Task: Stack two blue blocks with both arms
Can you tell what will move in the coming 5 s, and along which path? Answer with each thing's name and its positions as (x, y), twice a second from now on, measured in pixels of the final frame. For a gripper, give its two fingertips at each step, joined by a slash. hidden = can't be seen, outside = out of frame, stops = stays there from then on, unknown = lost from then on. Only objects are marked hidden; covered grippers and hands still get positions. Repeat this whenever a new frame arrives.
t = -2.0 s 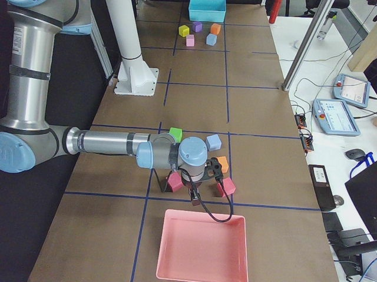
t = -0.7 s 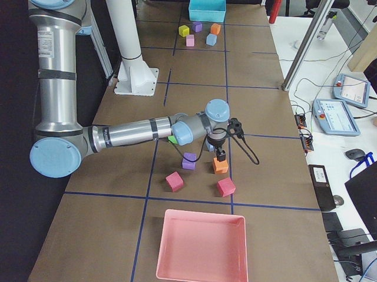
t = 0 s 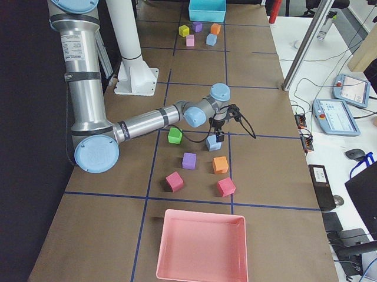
light blue block: (213, 142) (213, 143) (213, 143) (217, 134) (221, 121) (220, 102) (217, 90) (214, 82) stops
robot's right gripper: (213, 127)/(218, 141) (210, 133)/(215, 146) (208, 137)/(213, 150) (210, 138)/(213, 146) (217, 117)/(219, 125) (217, 88)/(217, 94) (214, 78)/(213, 84) (213, 75)/(212, 83) (220, 68)/(219, 77) (227, 79)/(229, 90) (225, 118)/(232, 132)

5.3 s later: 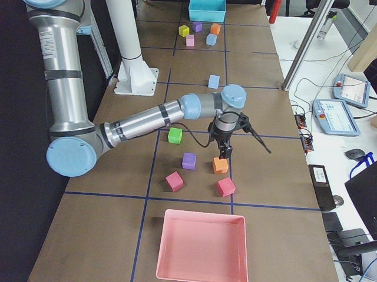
light blue block: (211, 39) (211, 39) (211, 39) (211, 39) (211, 40) (211, 40) (212, 40) (214, 41) (218, 49) (216, 58) (214, 67)
robot's left gripper: outside outside/(215, 2) (218, 14)/(214, 18) (216, 28)/(211, 33) (214, 33)/(210, 38) (213, 37)/(208, 42) (212, 40)/(210, 43) (215, 39)/(213, 43) (219, 48)/(217, 52) (217, 65)/(216, 70) (214, 73)/(212, 78)
robot's right gripper: (211, 143)/(220, 159) (184, 172)/(190, 192) (182, 175)/(187, 196) stops

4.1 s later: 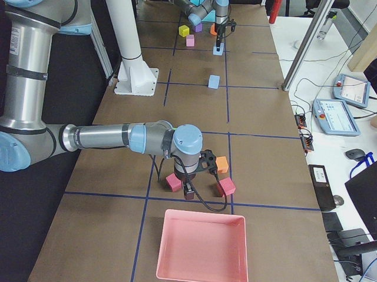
light blue block: (218, 49) (216, 59) (214, 68) (213, 75) stops
robot's left gripper: (218, 50)/(217, 54) (217, 66)/(216, 71) (213, 73)/(212, 78) (213, 73)/(212, 78) (214, 72)/(212, 78) (217, 66)/(215, 74) (222, 47)/(219, 53) (226, 16)/(221, 21) outside outside outside

